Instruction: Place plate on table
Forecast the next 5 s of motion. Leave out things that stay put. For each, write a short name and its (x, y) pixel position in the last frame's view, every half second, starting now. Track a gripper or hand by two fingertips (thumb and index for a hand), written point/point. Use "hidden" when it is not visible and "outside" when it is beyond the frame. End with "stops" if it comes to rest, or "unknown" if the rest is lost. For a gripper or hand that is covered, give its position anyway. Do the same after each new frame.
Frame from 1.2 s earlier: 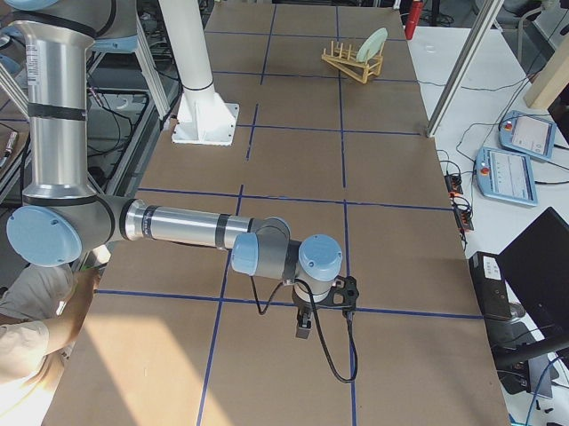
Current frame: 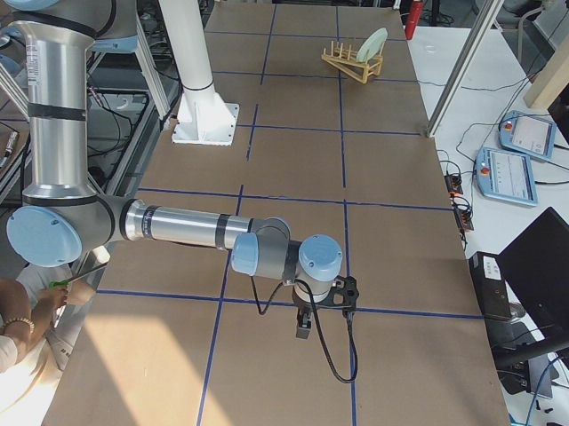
pale green plate: (372, 45) (372, 45) (372, 45) (372, 45) (372, 45) (375, 35) (379, 23) (378, 20) (360, 45) (342, 66) (325, 77)
right gripper: outside outside outside outside (373, 32)/(389, 26) outside outside outside outside (355, 62)/(358, 59) (336, 77)/(338, 74)
person's hand: (64, 286)/(68, 292) (63, 289)/(68, 295) (63, 292)/(68, 297) (66, 294)/(72, 299) (70, 295)/(75, 301) stops

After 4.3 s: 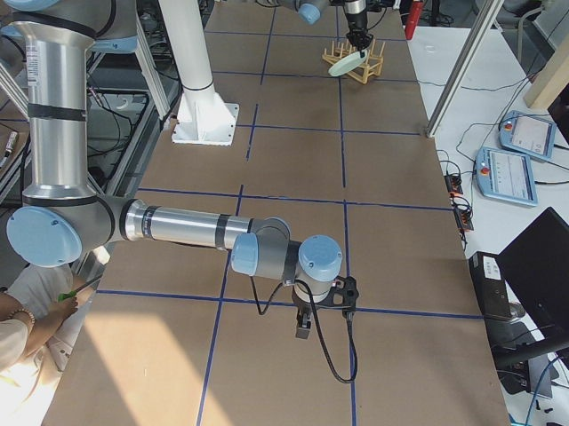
pale green plate: (348, 63) (330, 74) (313, 84) (296, 95) stops
right gripper: (361, 57)/(364, 54) (342, 73)/(344, 70) (323, 88)/(325, 85) (305, 104)/(306, 100) (320, 82)/(321, 78) (333, 62)/(334, 58) outside outside outside outside outside

